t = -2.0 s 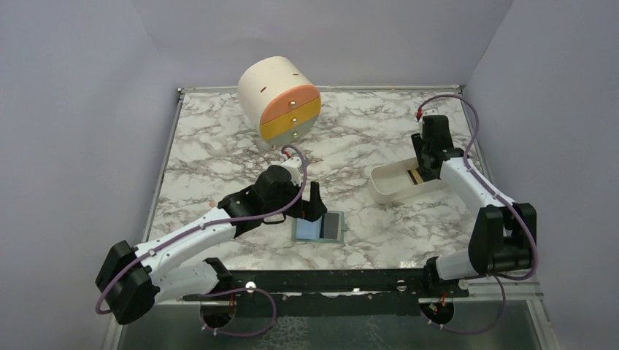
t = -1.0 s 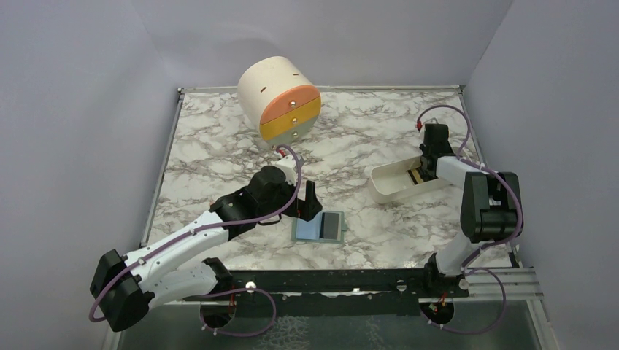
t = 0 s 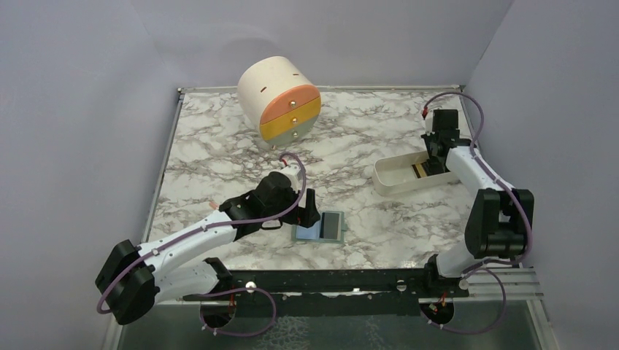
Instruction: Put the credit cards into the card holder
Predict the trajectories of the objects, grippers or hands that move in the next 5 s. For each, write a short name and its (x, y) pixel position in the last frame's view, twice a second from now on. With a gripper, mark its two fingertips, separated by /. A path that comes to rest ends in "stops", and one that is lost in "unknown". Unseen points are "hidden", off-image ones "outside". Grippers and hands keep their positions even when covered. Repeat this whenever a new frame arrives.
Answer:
silver credit card: hidden hidden (363, 178) (334, 210) (327, 222) stops
robot's left gripper: (296, 210)/(319, 216) (292, 214)/(313, 218) (285, 216)/(297, 216) (289, 223)/(296, 223) (292, 229)/(296, 228) (294, 230)/(295, 230) stops
robot's right gripper: (440, 156)/(441, 156) (404, 147)/(406, 147) (361, 178)/(362, 178) (334, 206)/(335, 206) (328, 216)/(329, 216) (326, 219)/(327, 219) (325, 220)/(325, 220) (323, 219)/(324, 220) (322, 219)/(324, 219) (325, 219)/(329, 220) (320, 223)/(322, 223)

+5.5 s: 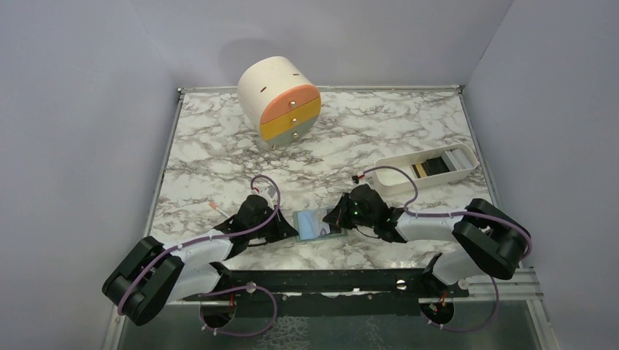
robot's left gripper: (297, 233)/(297, 233) (297, 232)/(297, 232) (297, 233)/(297, 233) (297, 233)/(297, 233) (300, 231)/(300, 231) (296, 229)/(299, 228) (298, 227)/(302, 226) (297, 225)/(303, 223) (296, 220)/(308, 216) (299, 216)/(311, 212) (301, 216)/(313, 212)
robot's right gripper: (325, 218)/(326, 218) (325, 216)/(326, 216) (321, 216)/(326, 218) (317, 214)/(327, 215) (309, 218)/(318, 219) (313, 217)/(322, 217) (313, 218)/(323, 218) (314, 220)/(321, 220) (317, 217)/(322, 217) stops

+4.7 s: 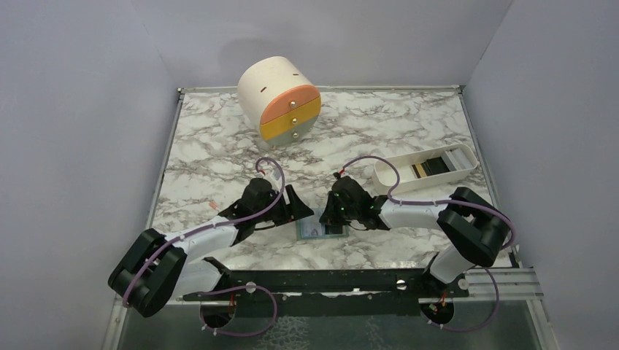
silver credit card: (311, 224) (311, 224) (311, 224) (313, 224) (316, 222) (328, 220) stops
robot's left gripper: (300, 216)/(312, 211) (301, 217)/(313, 212) (303, 216)/(314, 212) (307, 215)/(315, 212) (310, 215)/(317, 212) (328, 214)/(337, 212) (323, 215)/(337, 213) (301, 214)/(323, 216) (293, 214)/(316, 218) stops
robot's right gripper: (321, 220)/(322, 220) (321, 220)/(322, 220) (320, 219)/(321, 220) (320, 219)/(321, 219) (324, 215)/(330, 214) (348, 175)/(360, 173) (373, 156)/(388, 154) (425, 143)/(441, 142) (439, 160)/(454, 157) (449, 164)/(461, 161) (453, 160)/(458, 158)

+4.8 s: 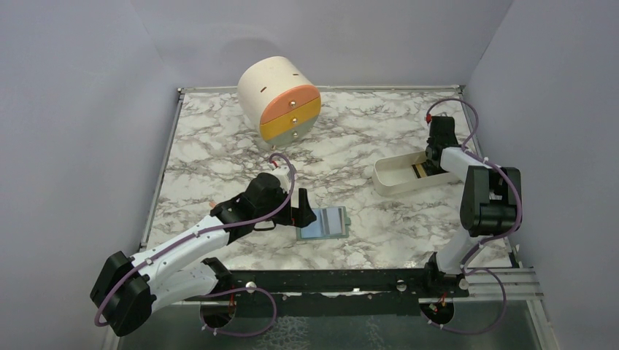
silver card with black stripe: hidden hidden hidden (420, 141) (384, 164) (343, 199) (331, 215) (329, 218) (328, 220) (325, 221) (323, 223)
robot's left gripper: (292, 212)/(315, 217) (292, 212)/(315, 217) (292, 212)/(315, 217) (290, 218)/(312, 220) (289, 223)/(307, 223) (287, 224)/(300, 222) (293, 226)/(299, 225) (299, 227)/(301, 226) stops
robot's right gripper: (451, 160)/(460, 158) (454, 159)/(457, 158) (452, 155)/(453, 155) (434, 143)/(435, 143) (383, 160)/(384, 160) (345, 199)/(345, 199) (333, 210)/(334, 210) (334, 216)/(335, 217) (333, 217)/(334, 217) (331, 218)/(332, 218) (328, 222)/(329, 222)

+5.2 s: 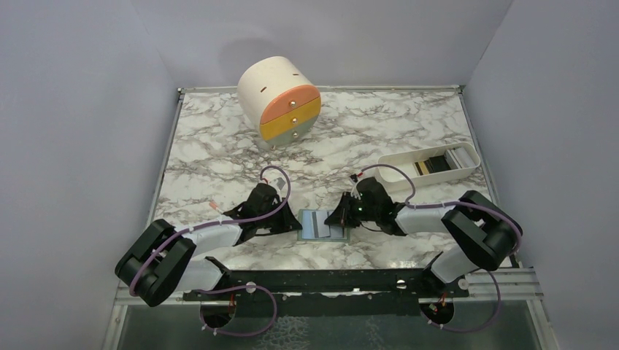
robot's left gripper: (300, 227)/(301, 226) (299, 230)/(301, 229) (300, 230)/(301, 230) (300, 230)/(301, 230) (299, 230)/(301, 229) (290, 223)/(310, 219) (288, 208)/(311, 209) stops
robot's right gripper: (325, 222)/(327, 222) (321, 222)/(325, 223) (319, 221)/(327, 222) (314, 223)/(322, 223) (314, 223)/(321, 222) (333, 186)/(343, 183) (403, 142)/(415, 140) (436, 146)/(447, 143) (447, 154)/(457, 150) (452, 152)/(463, 148) (446, 157)/(457, 153)

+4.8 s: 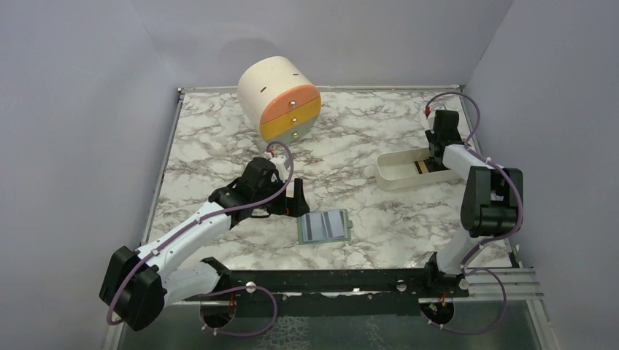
silver credit card: hidden hidden hidden hidden hidden (379, 160) (341, 190) (326, 198) (322, 202) (318, 209) (313, 217)
robot's left gripper: (285, 205)/(308, 209) (285, 205)/(309, 209) (285, 204)/(309, 209) (286, 204)/(309, 208) (286, 205)/(307, 209) (291, 212)/(306, 212) (307, 206)/(315, 203) (314, 199)/(318, 196) (316, 197)/(316, 197) (315, 205)/(315, 205) (309, 214)/(309, 214)
robot's right gripper: (447, 152)/(459, 148) (451, 158)/(460, 154) (454, 155)/(459, 153) (454, 152)/(455, 152) (439, 139)/(440, 139) (372, 157)/(373, 156) (344, 186)/(344, 186) (329, 192)/(330, 192) (327, 197)/(328, 197) (333, 199)/(338, 199) (339, 202)/(347, 203)

